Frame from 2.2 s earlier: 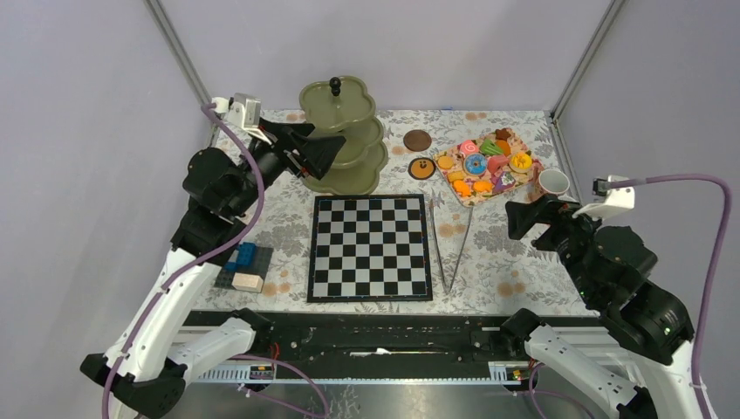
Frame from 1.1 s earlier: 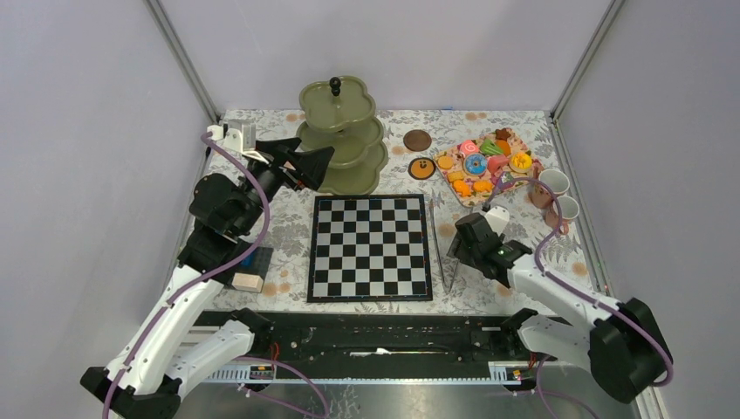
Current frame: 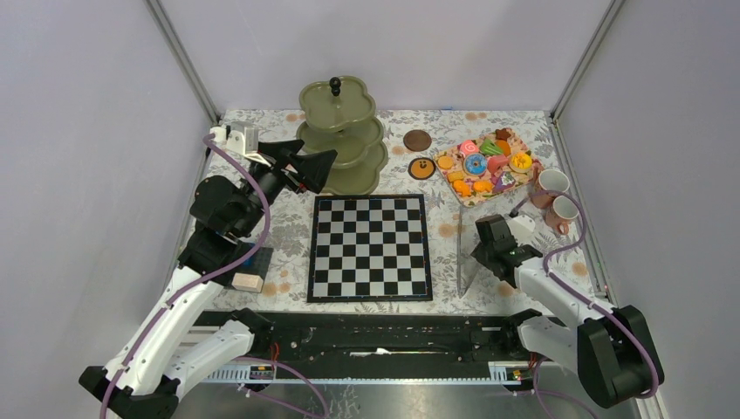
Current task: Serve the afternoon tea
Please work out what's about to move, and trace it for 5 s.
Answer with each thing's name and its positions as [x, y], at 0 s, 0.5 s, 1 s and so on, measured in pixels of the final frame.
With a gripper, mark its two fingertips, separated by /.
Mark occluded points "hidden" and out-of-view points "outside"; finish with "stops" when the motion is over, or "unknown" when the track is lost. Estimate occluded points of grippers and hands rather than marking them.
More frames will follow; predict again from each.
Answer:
metal tongs: [472, 249] [471, 249] [469, 248] [465, 247] [462, 246] [461, 245] [463, 244] [470, 237] [484, 223] [486, 201] [485, 184]
robot's left gripper: [304, 140]/[335, 149] [307, 142]/[338, 152] [310, 144]/[341, 153] [314, 145]/[344, 154] [315, 145]/[345, 155] [317, 146]/[347, 155] [319, 146]/[348, 155] [320, 147]/[349, 155] [321, 147]/[351, 155] [312, 105]/[345, 109] [289, 123]/[326, 128]
robot's right gripper: [480, 251]/[490, 258] [459, 248]/[488, 261] [455, 251]/[485, 262] [452, 244]/[480, 257] [449, 241]/[475, 253] [446, 245]/[474, 256] [452, 248]/[474, 257] [457, 242]/[476, 250] [473, 231]/[493, 239] [474, 196]/[494, 202] [474, 192]/[494, 199]

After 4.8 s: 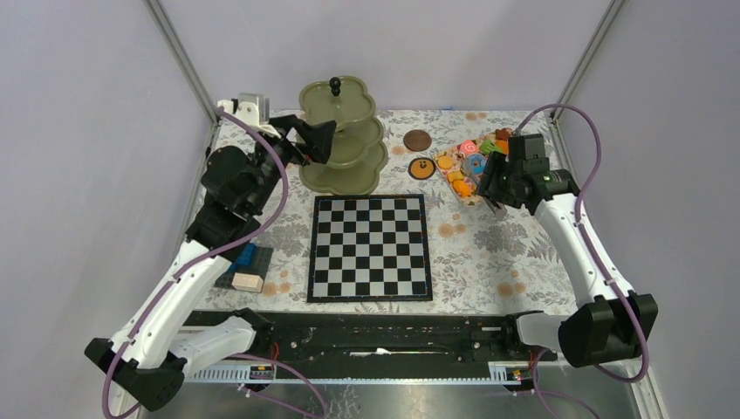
metal tongs: [486, 185] [483, 182] [480, 178] [477, 176] [477, 174] [477, 175] [450, 175] [398, 175] [391, 168] [395, 169] [411, 175]
blue donut: [475, 163] [475, 163] [475, 163] [475, 163] [475, 163] [474, 159] [436, 158] [378, 162] [370, 155] stops
robot's left gripper: [296, 115]/[333, 120] [286, 118]/[324, 123] [292, 128]/[330, 134] [290, 128]/[329, 135] [290, 128]/[329, 135] [291, 126]/[330, 132] [288, 131]/[326, 136] [286, 139]/[324, 145] [284, 139]/[323, 145] [285, 139]/[324, 145] [291, 137]/[330, 142]
robot's right gripper: [477, 191]/[497, 198] [473, 184]/[494, 191] [474, 181]/[495, 186] [472, 181]/[492, 186] [474, 180]/[489, 183] [477, 179]/[490, 182] [443, 177]/[455, 179] [393, 178]/[404, 179] [385, 170]/[396, 171] [381, 168]/[397, 170] [399, 180]/[412, 181]

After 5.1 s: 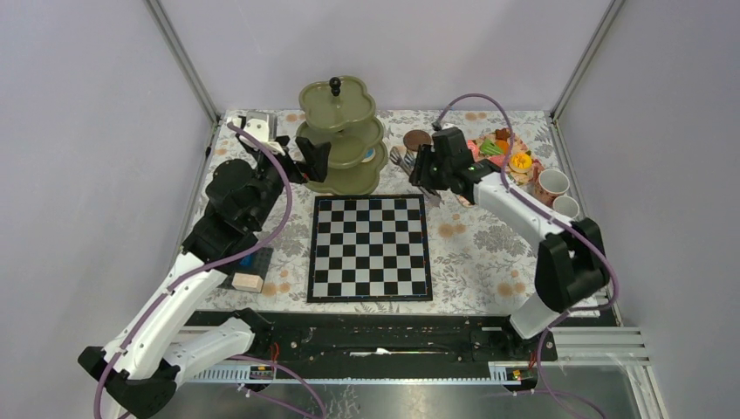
metal tongs: [415, 177] [487, 185] [499, 179] [502, 175] [502, 173] [502, 171] [502, 172] [494, 174] [430, 171] [407, 153] [397, 147]
coral pink cake piece: [498, 162] hidden [498, 162] hidden hidden hidden hidden [485, 157] [394, 146] [370, 127] [362, 126]
robot's left gripper: [290, 137]/[328, 142] [287, 163]/[324, 167] [281, 137]/[322, 142] [286, 125]/[326, 131] [291, 135]/[330, 141] stops
robot's right gripper: [412, 179]/[425, 181] [480, 185]/[495, 190] [488, 184]/[502, 192] [488, 172]/[500, 181] [490, 173]/[503, 181] [493, 174]/[505, 182] [497, 177]/[502, 180] [489, 176]/[495, 179] [423, 170]/[427, 172] [407, 157]/[410, 160] [393, 150]/[395, 153]

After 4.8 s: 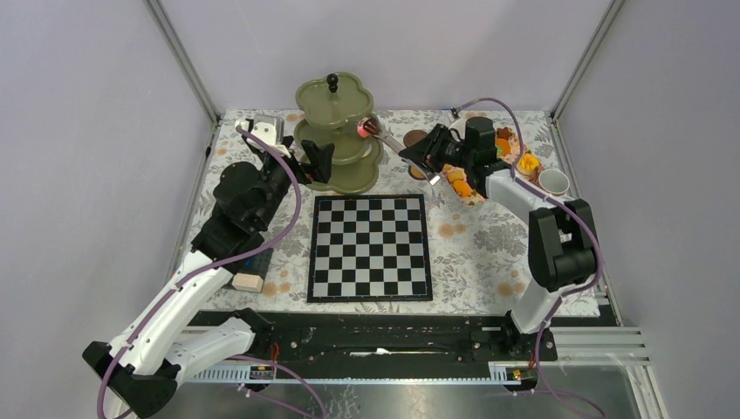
metal tongs: [401, 150] [391, 142] [392, 145] [394, 148] [395, 144] [390, 142] [392, 139] [401, 138] [417, 141] [497, 159] [513, 179]
robot's right gripper: [400, 154]/[402, 157] [389, 143]/[391, 146] [388, 146]/[393, 153] [389, 147]/[396, 156] [394, 146]/[400, 152] [384, 145]/[391, 151] [387, 144]/[398, 151] [391, 140]/[402, 146] [409, 142]/[421, 148] [493, 163]/[505, 172] [501, 177]/[514, 185]

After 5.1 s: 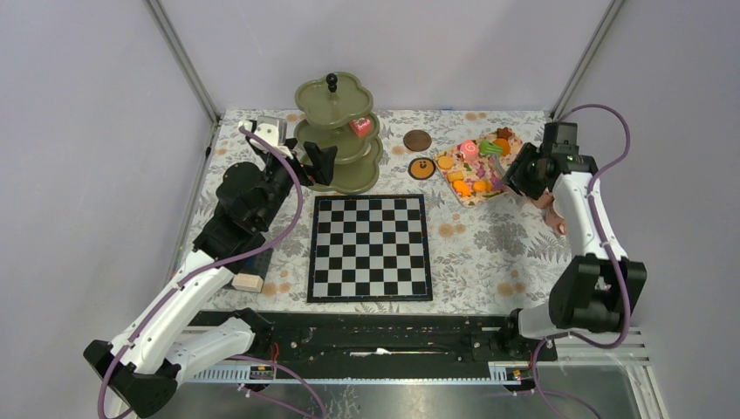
metal tongs: [513, 182] [516, 194] [511, 192] [511, 191] [509, 187] [507, 185] [492, 181] [405, 166] [365, 159] stops
purple cake slice: [502, 182] [502, 182] [502, 182] [502, 182] [503, 178] [502, 173] [485, 164] [377, 143] [334, 136] [342, 134] [344, 133]
robot's right gripper: [502, 181]/[516, 190] [505, 199]/[518, 210] [500, 196]/[512, 206] [500, 196]/[511, 206] [500, 192]/[511, 201] [498, 197]/[508, 202] [493, 178]/[503, 182] [398, 167]/[406, 169] [363, 163]/[372, 163] stops

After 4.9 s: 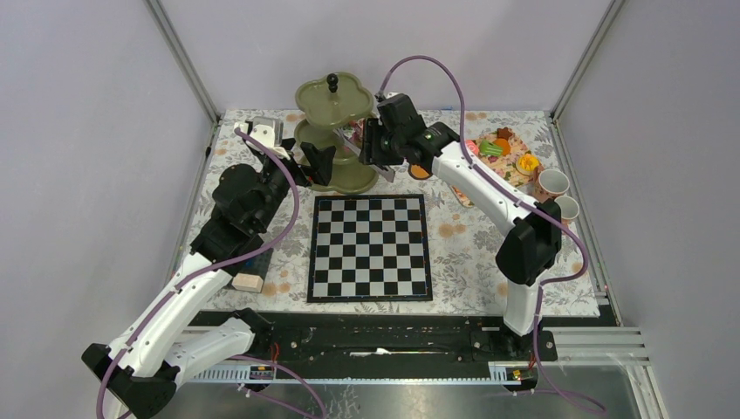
metal tongs: [365, 154] [372, 169] [379, 166] [401, 166] [463, 174] [501, 167] [503, 161] [498, 160] [496, 161] [500, 168] [480, 184]
green cake slice: [490, 148] [490, 148] [490, 148] [490, 148] hidden [490, 148] [492, 148] [492, 146] [492, 145] [495, 147] [463, 156]
robot's right gripper: [361, 159]/[376, 159] [369, 177]/[385, 176] [378, 174]/[394, 174] [398, 169]/[415, 170] [457, 175]/[473, 178] [500, 172]/[513, 180] [490, 165]/[503, 173] [490, 162]/[501, 168] [488, 167]/[495, 170] [496, 172]/[500, 174] [474, 188]/[476, 191]

